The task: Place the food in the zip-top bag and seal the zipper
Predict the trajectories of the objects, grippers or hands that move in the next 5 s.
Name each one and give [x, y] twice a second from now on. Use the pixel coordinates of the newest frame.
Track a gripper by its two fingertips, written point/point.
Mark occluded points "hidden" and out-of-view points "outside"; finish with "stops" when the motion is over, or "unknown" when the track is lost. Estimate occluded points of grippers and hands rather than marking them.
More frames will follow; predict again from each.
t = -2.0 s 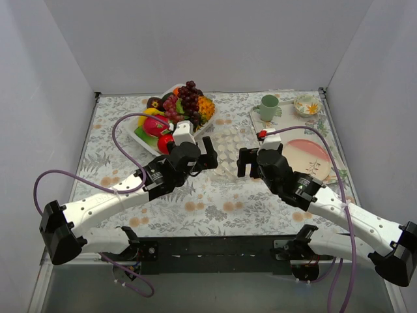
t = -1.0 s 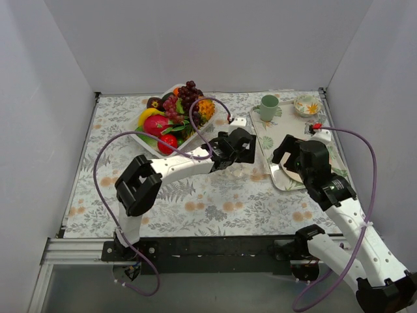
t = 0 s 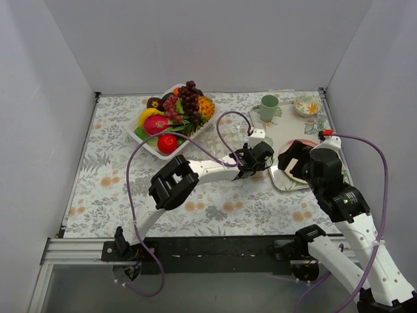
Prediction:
clear dotted zip-top bag: [232, 152] [232, 152] [232, 152] [232, 152] [232, 152] [232, 152] [229, 152] [219, 153] [215, 154] stops
robot's left gripper: [255, 160]/[261, 161] [243, 164]/[252, 165] [235, 144]/[253, 146] [244, 155]/[260, 158] [249, 159]/[263, 163] [250, 160]/[264, 163] [253, 164]/[261, 166] [246, 166]/[246, 166] [226, 158]/[226, 158] [227, 163]/[227, 163] [227, 166]/[227, 166]
robot's right gripper: [280, 155]/[302, 163] [273, 158]/[294, 165] [271, 157]/[291, 163] [273, 158]/[294, 164] [273, 158]/[294, 164] [273, 158]/[294, 164] [274, 159]/[295, 166] [269, 158]/[288, 163] [247, 153]/[259, 158] [239, 152]/[248, 156] [234, 143]/[243, 147]

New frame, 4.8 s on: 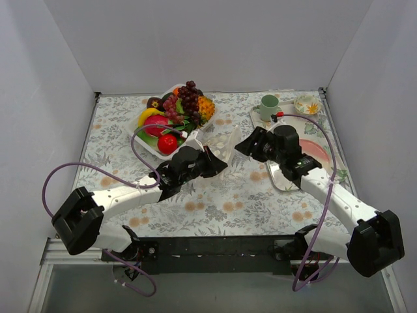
clear dotted zip-top bag: [214, 155] [214, 156] [214, 156] [214, 156] [214, 156] [215, 156] [222, 152] [229, 147] [233, 145] [246, 149] [251, 160]
robot's left gripper: [227, 165]/[227, 165] [228, 166]/[228, 166] [228, 167]/[228, 167] [227, 167]/[227, 167] [228, 167]/[228, 167] [227, 168]/[227, 168] [231, 148]/[239, 147] [233, 141]/[237, 141] [232, 143]/[239, 142] [237, 142]/[237, 142] [226, 165]/[226, 165]
robot's right gripper: [236, 146]/[245, 150] [232, 143]/[240, 146] [233, 143]/[240, 146] [233, 144]/[239, 147] [231, 147]/[237, 149] [234, 150]/[234, 150] [240, 137]/[240, 137] [239, 132]/[239, 132] [237, 133]/[237, 133] [257, 126]/[257, 126] [237, 152]/[237, 152]

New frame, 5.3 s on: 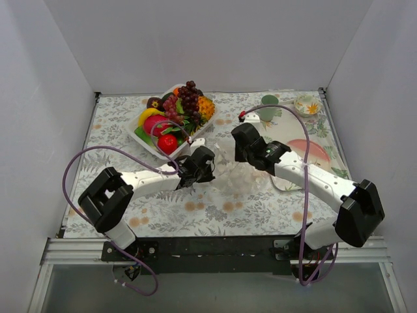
red tomato: [167, 143] [167, 143] hidden hidden hidden hidden hidden [173, 142] [189, 143] [205, 148] [211, 151]
robot's left gripper: [213, 175]/[213, 175] [215, 164]/[223, 164] [197, 153]/[211, 150] [159, 144]/[180, 138] [158, 144]/[179, 138] [160, 146]/[177, 142] [161, 144]/[176, 140] [165, 145]/[181, 141] [189, 148]/[202, 144] [207, 148]/[217, 143] [207, 154]/[217, 149]
robot's right gripper: [240, 152]/[240, 152] [235, 146]/[235, 146] [230, 146]/[230, 146] [229, 145]/[229, 145] [228, 146]/[228, 146] [227, 146]/[227, 146] [227, 147]/[227, 147] [225, 149]/[225, 149] [221, 152]/[221, 152] stops

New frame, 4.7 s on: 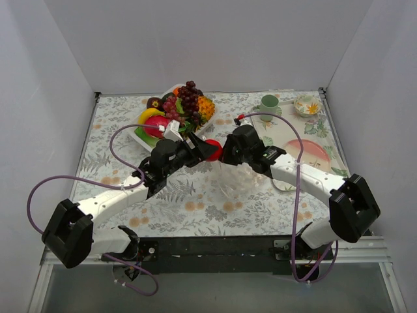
red tomato: [211, 150] [211, 152] [212, 157] [213, 164] [214, 164] [213, 165] [221, 170] [240, 167] [245, 165] stops
robot's left gripper: [207, 153]/[217, 148] [206, 155]/[216, 150] [208, 159]/[220, 154] [209, 168]/[223, 164] [207, 166]/[222, 162] [206, 170]/[221, 166] [201, 169]/[220, 164] [204, 167]/[216, 164] [205, 161]/[213, 159] [208, 157]/[215, 156] [210, 156]/[212, 156]
robot's right gripper: [218, 156]/[218, 156] [220, 153]/[220, 153] [223, 153]/[223, 153] [220, 150]/[220, 150] [218, 148]/[218, 148] [218, 147]/[218, 147] [220, 150]/[220, 150] [222, 151]/[222, 151] stops

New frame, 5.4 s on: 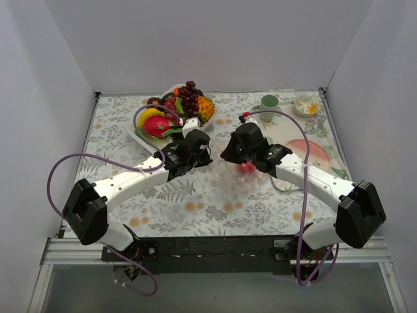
clear dotted zip-top bag: [237, 166] [237, 166] [236, 166] [235, 165] [244, 157] [253, 152] [251, 154] [250, 154] stops
red tomato: [246, 164] [246, 164] [245, 163] [242, 162] [252, 154] [265, 155] [265, 161] stops
robot's left gripper: [210, 157]/[210, 157] [208, 158]/[215, 157] [214, 156]/[216, 155] [215, 157]/[215, 157] [216, 156]/[216, 156] [227, 155]/[231, 154] [208, 134]/[220, 132] [167, 97]/[177, 94] [161, 102]/[174, 99] [163, 104]/[175, 101] [164, 106]/[173, 104]
robot's right gripper: [223, 154]/[223, 154] [223, 153]/[223, 153] [223, 152]/[223, 152] [226, 151]/[226, 151] [244, 139]/[244, 139] [247, 136]/[247, 136] [244, 134]/[244, 134] [241, 137]/[241, 137] [239, 139]/[239, 139] stops

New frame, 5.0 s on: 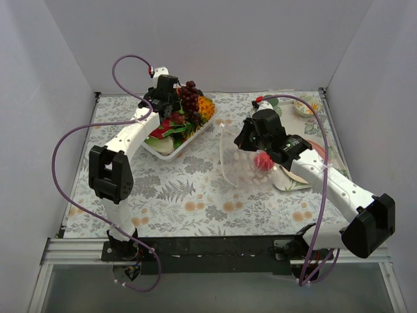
clear dotted zip-top bag: [248, 156] [248, 156] [248, 156] [248, 156] [244, 156] [233, 154] [233, 154] [233, 153] [230, 155] [231, 155] [230, 150]
red tomato: [264, 162] [264, 162] [264, 162] [264, 162] [260, 161] [245, 160] [243, 159] [241, 160] [240, 161] [248, 161] [245, 159]
bunch of light red grapes: [174, 111] [173, 108] [171, 106] [169, 101] [170, 95] [198, 114] [214, 132] [220, 145] [222, 154] [236, 165] [235, 161]
robot's left gripper: [164, 106]/[173, 104] [166, 103]/[169, 103] [163, 98]/[166, 98] [161, 91]/[164, 90] [161, 77]/[164, 77] [194, 100]/[196, 100] [217, 123]/[218, 123] [218, 133]/[220, 132] [217, 141]/[228, 138] [216, 129]/[233, 127] [178, 82]/[201, 77]
robot's right gripper: [236, 140]/[236, 140] [236, 140]/[236, 140] [236, 140]/[236, 140] [235, 140]/[235, 140] [233, 140]/[233, 140] [228, 135]/[228, 135] [228, 133]/[228, 133] [230, 133]/[230, 133] [232, 134]/[232, 134] [240, 133]/[240, 133] [243, 129]/[243, 129]

